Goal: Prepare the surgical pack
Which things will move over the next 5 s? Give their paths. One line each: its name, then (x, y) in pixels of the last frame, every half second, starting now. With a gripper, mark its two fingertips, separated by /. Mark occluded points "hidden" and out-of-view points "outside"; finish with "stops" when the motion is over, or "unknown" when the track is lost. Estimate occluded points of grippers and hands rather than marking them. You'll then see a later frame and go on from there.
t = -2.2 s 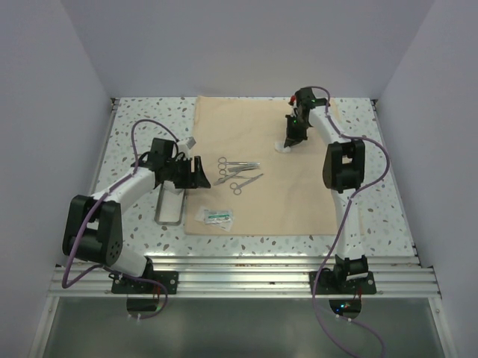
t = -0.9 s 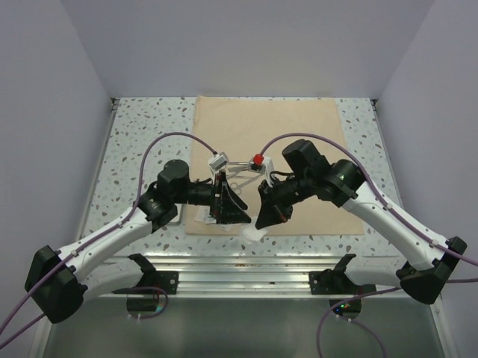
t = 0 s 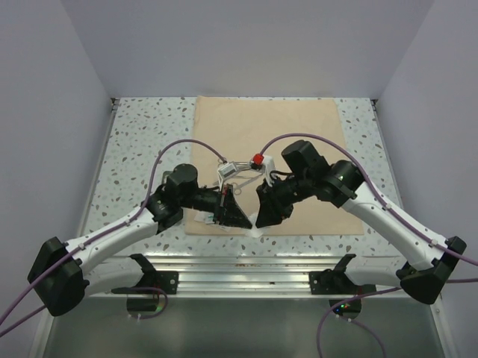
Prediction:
white gauze pad: (254, 226) (205, 209) (169, 197) (171, 200) (172, 203) (169, 204) stops
robot's left gripper: (252, 225)/(252, 225) (205, 198)/(205, 198) (166, 200)/(166, 200) (172, 195)/(172, 195) (168, 209)/(171, 208) (158, 209)/(170, 201) (175, 204)/(188, 198) (217, 201)/(231, 208) (221, 204)/(229, 219) (220, 210)/(226, 225) (221, 210)/(225, 221)
robot's right gripper: (257, 224)/(260, 219) (268, 212)/(286, 203) (264, 218)/(281, 211) (262, 219)/(279, 212) (257, 219)/(274, 212) (239, 216)/(256, 210) (235, 213)/(253, 208) (267, 207)/(286, 205) (268, 221)/(286, 220) stops

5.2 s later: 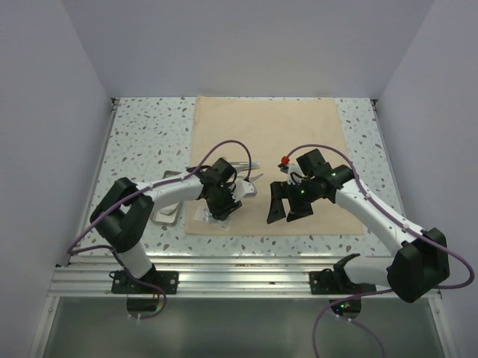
green-striped packet: (218, 217) (219, 207) (175, 193) (165, 200) (170, 203) hidden hidden hidden hidden hidden hidden
robot's left gripper: (222, 211)/(225, 219) (221, 207)/(223, 212) (181, 184)/(186, 187) (165, 195)/(171, 197) (160, 193)/(174, 194) (206, 186)/(219, 202) (214, 200)/(220, 220) (215, 209)/(219, 228) (215, 210)/(217, 229) (218, 200)/(220, 219) (219, 201)/(221, 226)

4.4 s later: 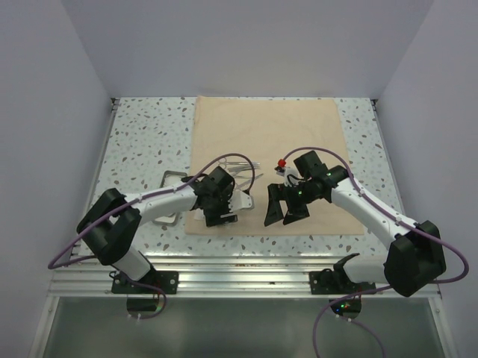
white printed packet: (214, 218) (214, 218) (214, 218) (214, 218) (214, 218) (212, 217) (206, 209) (182, 198) (167, 194) stops
robot's left gripper: (216, 204)/(219, 223) (219, 201)/(221, 225) (217, 203)/(219, 226) (217, 205)/(219, 227) (216, 207)/(219, 227) (215, 210)/(217, 223) (210, 206)/(213, 216) (182, 188)/(190, 194) (163, 187)/(174, 189) (163, 190)/(178, 191) (159, 184)/(182, 183)
robot's right gripper: (265, 224)/(282, 223) (265, 224)/(282, 223) (265, 224)/(282, 223) (265, 224)/(282, 223) (265, 224)/(282, 223) (265, 224)/(282, 223) (265, 224)/(282, 223) (265, 223)/(282, 222) (265, 223)/(282, 222) (265, 223)/(282, 222) (259, 203)/(278, 207)

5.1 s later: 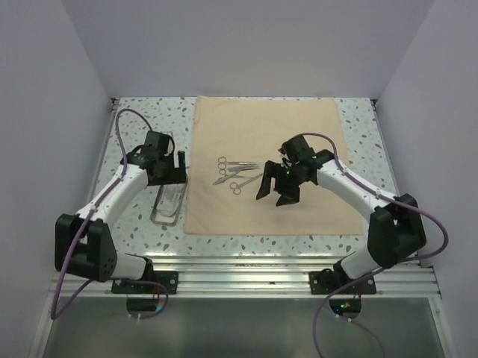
steel tweezers: (243, 168) (243, 168) (243, 168) (244, 168) (245, 170) (252, 173) (256, 175) (257, 175) (258, 174) (266, 175) (268, 176)
steel tweezers: (245, 166) (245, 166) (245, 166) (245, 167) (246, 169) (252, 172) (255, 172) stops
steel ring-handled forceps: (235, 176) (235, 176) (235, 176) (235, 177) (235, 181) (238, 186) stops
robot's left gripper: (160, 183)/(183, 181) (166, 188)/(191, 182) (168, 192)/(192, 187) (168, 190)/(192, 186) (169, 191)/(193, 188) (172, 192)/(195, 188) (174, 192)/(197, 189) (176, 195)/(198, 192) stops
robot's right gripper: (257, 198)/(276, 204) (238, 164)/(251, 174) (244, 166)/(252, 174) (247, 166)/(253, 172) (250, 166)/(252, 168) (259, 166)/(260, 167) (259, 165)/(265, 170) (262, 167)/(265, 170) (267, 165)/(270, 167) (270, 161)/(271, 161) (264, 155)/(271, 160)

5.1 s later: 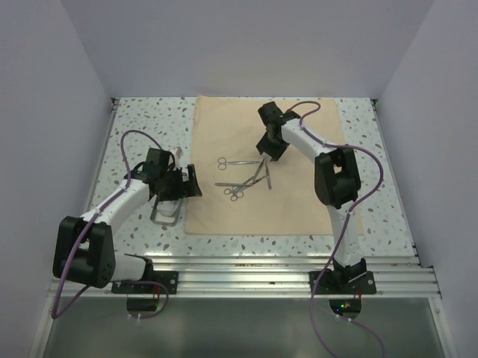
steel tweezers: (268, 176) (268, 176) (268, 176) (268, 176) (270, 177) (268, 177) (249, 180) (228, 182) (191, 190) (165, 198) (159, 202)
robot's left gripper: (178, 198)/(201, 194) (181, 198)/(202, 195) (184, 197)/(205, 194) (186, 196)/(207, 192) (197, 195)/(217, 194) (202, 192)/(222, 191) (219, 180)/(233, 176) (225, 181)/(230, 179) (188, 188)/(188, 188) (166, 201)/(166, 201) (161, 201)/(168, 201)
robot's right gripper: (263, 154)/(272, 160) (268, 173)/(273, 174) (265, 172)/(272, 172) (266, 171)/(270, 171) (268, 174)/(272, 174) (269, 174)/(270, 174) (233, 169)/(234, 170) (228, 171)/(229, 171) (231, 166)/(241, 169) (245, 178)/(253, 182) (252, 167)/(261, 170)

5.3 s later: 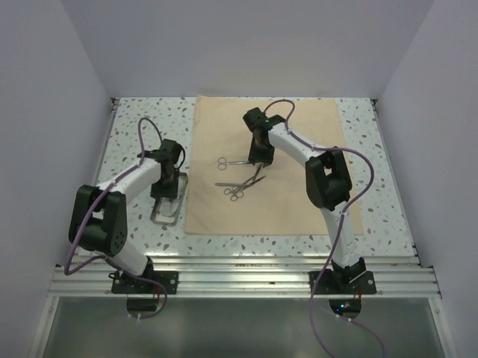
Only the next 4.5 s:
steel tweezers: (258, 172) (257, 172) (258, 163) (248, 166) (237, 170) (205, 184) (172, 198) stops
robot's left gripper: (160, 199)/(170, 200) (162, 197)/(175, 197) (193, 176)/(207, 173) (227, 172)/(239, 169) (237, 173)/(238, 173) (196, 178)/(196, 178) (172, 195)/(172, 195) (164, 198)/(175, 198) (169, 190)/(179, 189) (172, 187)/(183, 187)
robot's right gripper: (256, 164)/(264, 166) (259, 166)/(262, 166) (260, 155)/(262, 155) (243, 163)/(244, 164) (237, 163)/(238, 164) (238, 163)/(247, 167) (240, 177)/(248, 183) (240, 164)/(250, 172) (247, 158)/(253, 167) (245, 161)/(249, 169)

